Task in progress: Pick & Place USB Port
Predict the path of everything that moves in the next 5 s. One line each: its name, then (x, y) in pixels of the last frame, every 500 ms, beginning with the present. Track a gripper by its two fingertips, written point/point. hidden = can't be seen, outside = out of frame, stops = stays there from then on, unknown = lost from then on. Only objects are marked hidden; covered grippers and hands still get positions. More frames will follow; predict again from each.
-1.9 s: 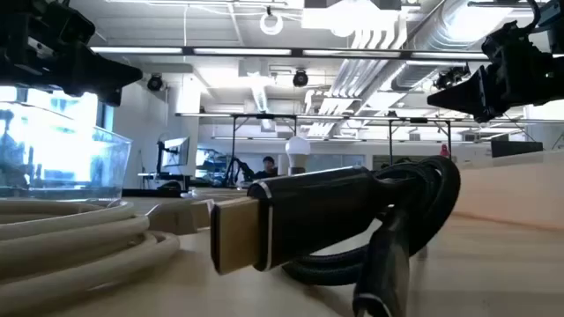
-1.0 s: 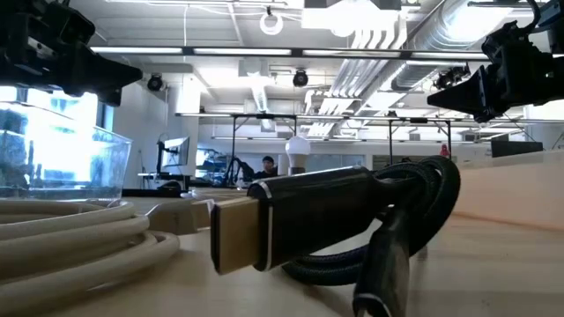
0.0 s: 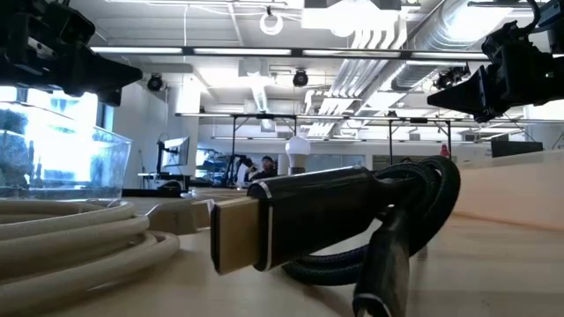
robot's left gripper: (139, 80)/(139, 80) (139, 80)/(139, 80) (139, 80)/(139, 80) (139, 80)/(139, 80) (142, 84)/(142, 84) (143, 43)/(143, 43) (174, 42)/(173, 42) (204, 61)/(204, 61) (204, 82)/(203, 82) (210, 97)/(205, 101) (223, 159)/(218, 162)
robot's right gripper: (427, 101)/(427, 101) (427, 101)/(427, 101) (427, 99)/(427, 99) (427, 99)/(427, 99) (428, 103)/(428, 103) (428, 77)/(428, 77) (418, 84)/(418, 84) (420, 86)/(420, 86) (420, 87)/(420, 87) (420, 89)/(420, 89) (418, 93)/(418, 93)

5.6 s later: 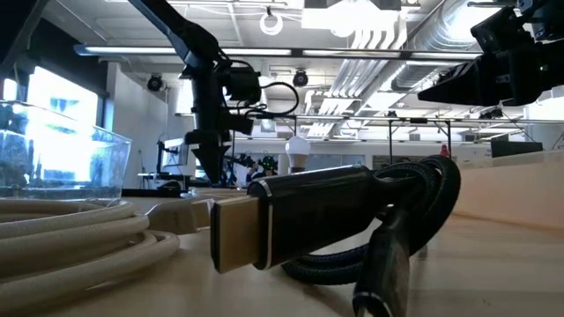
coiled blue cable: (219, 191) (219, 191) (219, 187) (231, 154) (266, 94) hidden hidden hidden (312, 7) (319, 11) (326, 15)
robot's left gripper: (218, 179)/(214, 182) (214, 198)/(210, 202) (214, 204)/(213, 204) (214, 151)/(214, 151) (261, 57)/(261, 57) outside outside outside outside outside outside
robot's right gripper: (417, 97)/(417, 97) (417, 98)/(417, 98) (418, 98)/(418, 98) (424, 80)/(423, 80) (442, 52)/(442, 52) (423, 45)/(423, 45) outside outside outside outside outside

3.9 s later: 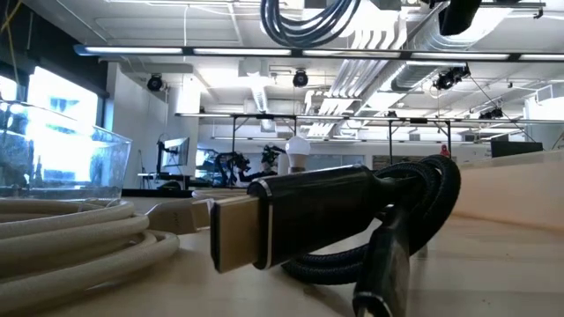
coiled blue cable: (310, 6) (317, 10) (325, 14) (337, 16) (372, 5) (400, 18) (435, 45) (477, 71) (519, 98) (552, 121) (562, 131)
robot's left gripper: outside outside outside (259, 24)/(253, 23) (239, 35)/(233, 33) (225, 40)/(220, 38) stops
robot's right gripper: outside outside outside outside outside (416, 11)/(418, 11) (437, 40)/(437, 41) (483, 47)/(481, 48) (532, 89)/(528, 90) outside outside

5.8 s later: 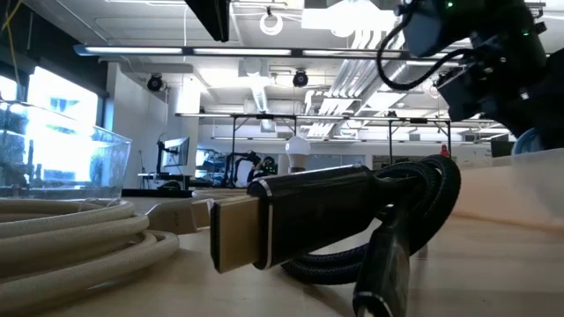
robot's left gripper: (224, 44)/(218, 43) (199, 80)/(191, 80) (204, 79)/(197, 81) (203, 77)/(197, 79) (200, 74)/(193, 77) (207, 81)/(201, 83) (207, 87)/(202, 89) (211, 87)/(206, 89) stops
robot's right gripper: (552, 161)/(542, 162) (506, 167)/(485, 163) (441, 133)/(432, 121) (363, 122)/(360, 118) (359, 160)/(357, 157) (362, 172)/(366, 171) (357, 192)/(360, 190) (357, 195)/(360, 191) (360, 204)/(363, 199) (358, 204)/(358, 203) (362, 179)/(362, 178)

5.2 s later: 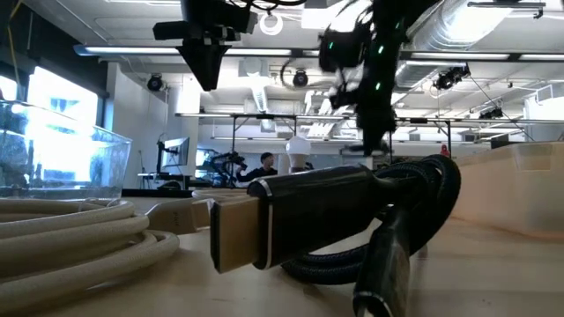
thin coiled black USB cable: (365, 151) (410, 72) (443, 17) (456, 1) (449, 0) (433, 1) (420, 2) (413, 1) (405, 0) stops
robot's left gripper: (212, 89)/(207, 91) (227, 80)/(220, 82) (262, 60)/(253, 62) (284, 47)/(275, 50) (310, 9)/(300, 13) (309, 13)/(299, 16) (305, 50)/(292, 55) (331, 23)/(306, 32) outside outside outside
robot's right gripper: (369, 151)/(369, 151) (424, 65)/(424, 65) outside outside outside outside outside outside outside outside outside

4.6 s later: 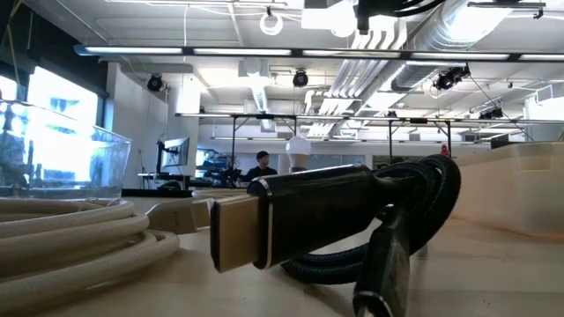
thin coiled black USB cable: (402, 0) (401, 1) (401, 3) (399, 11) (394, 19) (352, 35) (274, 51) (175, 45) (120, 73) (73, 100) (50, 115)
robot's left gripper: outside outside outside outside (365, 8)/(363, 9) (343, 39)/(341, 40) (256, 55)/(254, 55) (173, 37)/(172, 37) (107, 73)/(106, 73) (52, 83)/(50, 83) (32, 88)/(31, 88)
robot's right gripper: outside outside outside outside outside/(397, 3) (417, 2)/(402, 10) (444, 21)/(431, 28) (449, 33)/(442, 36) (447, 32)/(441, 35) (440, 30)/(436, 32) (441, 28)/(436, 32)

